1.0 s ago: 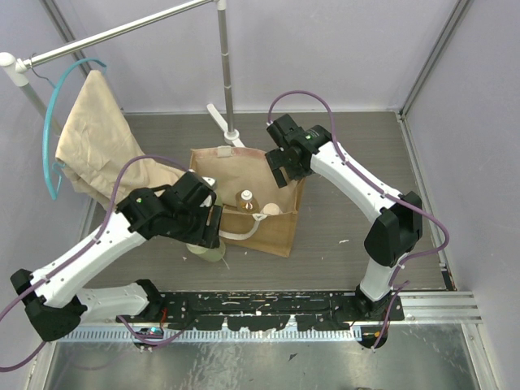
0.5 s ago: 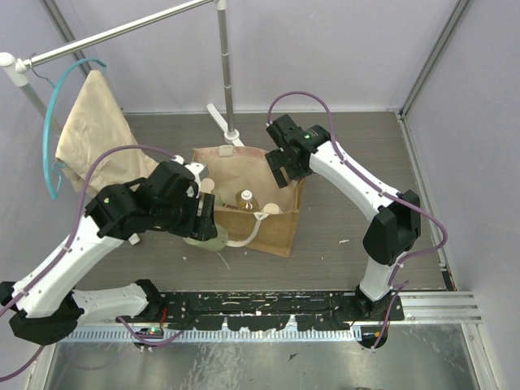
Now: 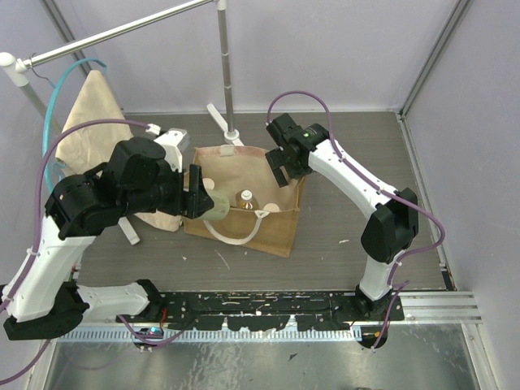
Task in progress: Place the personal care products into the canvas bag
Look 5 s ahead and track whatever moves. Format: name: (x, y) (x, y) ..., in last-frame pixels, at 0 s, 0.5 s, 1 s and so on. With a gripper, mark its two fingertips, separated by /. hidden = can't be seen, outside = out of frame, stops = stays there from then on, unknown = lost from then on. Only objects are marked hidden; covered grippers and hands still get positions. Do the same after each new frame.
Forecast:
pale green bottle with beige cap: (209, 205) (213, 177) (222, 180) (220, 195) (223, 201) hidden hidden (228, 210) stops
robot's left gripper: (187, 195)/(211, 202) (192, 159)/(217, 166) (209, 166)/(232, 173) (212, 189)/(233, 197) (216, 197)/(236, 204) (217, 206)/(236, 212) (216, 204)/(241, 212) (213, 181)/(240, 190) (175, 142)/(208, 144) (144, 136)/(174, 131) (147, 138)/(176, 133)
robot's right gripper: (287, 183)/(314, 171) (286, 182)/(313, 169) (287, 183)/(314, 170) (287, 182)/(314, 169) (287, 182)/(314, 169) (287, 183)/(314, 170) (287, 183)/(314, 170) (284, 180)/(311, 167) (272, 150)/(301, 138) (310, 92)/(342, 88) (323, 121)/(352, 118)

